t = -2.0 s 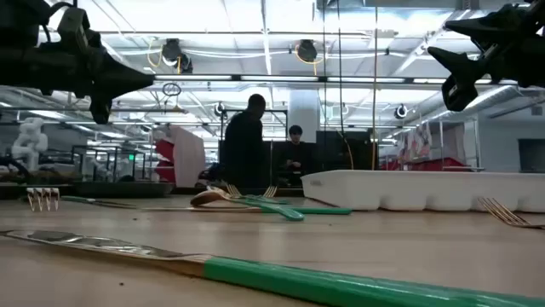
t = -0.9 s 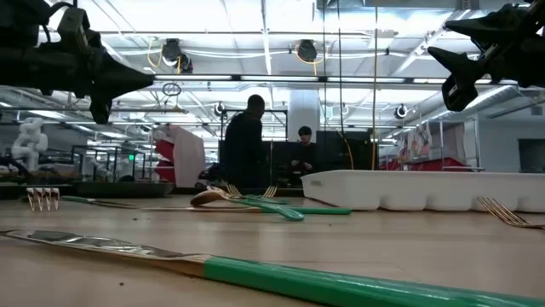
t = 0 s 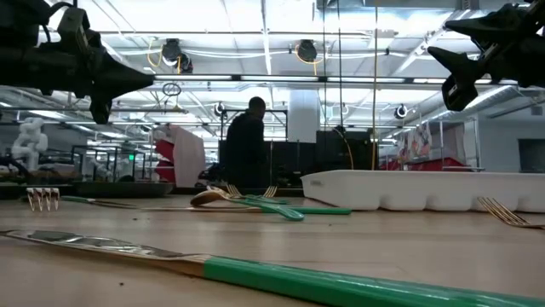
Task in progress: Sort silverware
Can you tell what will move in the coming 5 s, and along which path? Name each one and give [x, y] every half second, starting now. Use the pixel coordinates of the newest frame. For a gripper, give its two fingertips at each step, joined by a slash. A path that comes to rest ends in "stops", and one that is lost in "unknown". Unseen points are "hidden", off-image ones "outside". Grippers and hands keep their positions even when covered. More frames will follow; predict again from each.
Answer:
robot's left gripper: [153, 82]/[153, 82] [153, 82]/[153, 82] [154, 78]/[154, 78] [143, 25]/[143, 25] outside outside outside outside [207, 9]/outside [210, 16]/[211, 8] [216, 28]/[216, 21]
robot's right gripper: [446, 24]/[429, 47] [442, 25]/[427, 48] [426, 39]/[418, 61] outside/[438, 2] [424, 25]/[420, 43] [399, 83]/[394, 102] outside/[526, 135] outside outside outside outside

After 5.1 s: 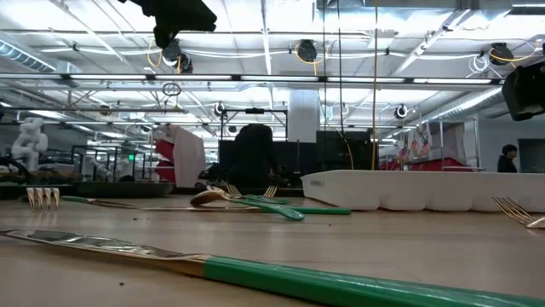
gold spoon with green handle: [538, 223] [534, 208] [518, 185] [491, 163] [477, 135] [475, 90] [474, 45] hidden hidden hidden hidden
robot's left gripper: [216, 29]/[217, 21] [216, 30]/[217, 22] [216, 30]/[217, 22] [216, 30]/[217, 22] [216, 30]/[217, 22] [219, 24]/[220, 16] [224, 15]/[225, 6] [236, 10]/[237, 1] outside outside [291, 24]/[293, 15]
robot's right gripper: outside outside outside [479, 178]/[479, 178] [436, 121]/[436, 121] [435, 61]/[435, 61] [459, 44]/[459, 44] outside outside outside outside

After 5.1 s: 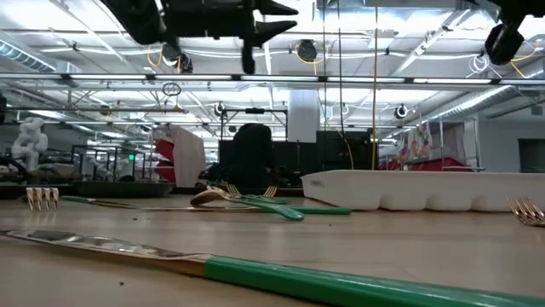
gold spoon with green handle: hidden [446, 31] [425, 20] hidden hidden [349, 72] [358, 129] [424, 133] [439, 134] [411, 129] [345, 103]
robot's left gripper: [298, 21]/[299, 11] outside outside outside outside outside [243, 35]/[246, 28] [240, 43]/[244, 37] [234, 58]/[239, 52] stops
robot's right gripper: outside [441, 31]/[441, 31] outside outside outside [339, 55]/[339, 55] [339, 139]/[339, 139] [423, 127]/[423, 127] [446, 139]/[446, 139] [401, 129]/[401, 129] [300, 113]/[300, 113]

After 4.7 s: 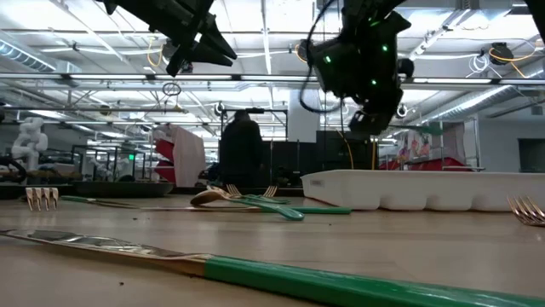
gold spoon with green handle: [400, 126] [308, 87] [333, 112] [345, 144] [353, 161] [371, 167] [394, 157] [422, 160] hidden hidden hidden
robot's right gripper: [384, 128]/[384, 128] [288, 83]/[288, 83] [325, 111]/[325, 111] [336, 143]/[336, 143] [346, 160]/[346, 160] [362, 167]/[362, 167] [363, 152]/[363, 152] [409, 158]/[409, 158] [425, 180]/[425, 180] [429, 186]/[432, 187] [403, 162]/[411, 164]

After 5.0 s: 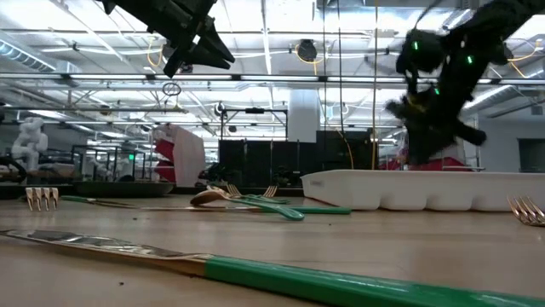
robot's left gripper: [231, 67]/[235, 61] [236, 85]/[239, 81] [242, 144]/[242, 144] [240, 166]/[238, 168] [246, 181]/[243, 183] [240, 188]/[237, 189] [238, 199]/[234, 199] [245, 195]/[242, 196] [246, 193]/[242, 194] [254, 190]/[251, 192] [246, 170]/[243, 170]
robot's right gripper: [403, 162]/[411, 164] [368, 63]/[373, 67] [384, 72]/[388, 74] [384, 72]/[388, 74] [384, 72]/[387, 74] [384, 72]/[388, 75] [384, 72]/[388, 75] [384, 72]/[388, 75] [384, 72]/[388, 75] [384, 72]/[388, 75] [377, 79]/[381, 82]

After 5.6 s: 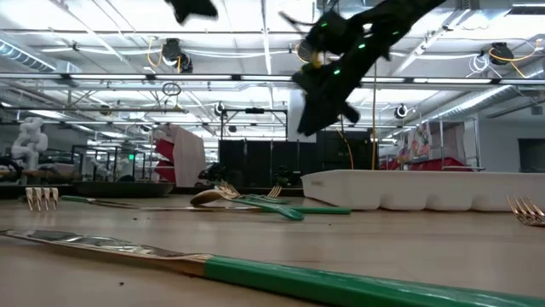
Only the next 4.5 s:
gold spoon with green handle: [250, 197] [250, 197] [251, 197] [253, 193] [254, 170] [303, 127] [370, 130] hidden hidden hidden
robot's left gripper: [217, 19]/[217, 14] outside outside outside outside outside outside outside stops
robot's right gripper: [296, 133]/[302, 136] [232, 146]/[238, 149] [241, 191]/[247, 191] [246, 196]/[249, 195] [248, 183]/[248, 183] [287, 106]/[287, 106] [384, 119]/[384, 119] [413, 142]/[413, 142] [395, 133]/[398, 134] [297, 110]/[301, 113]

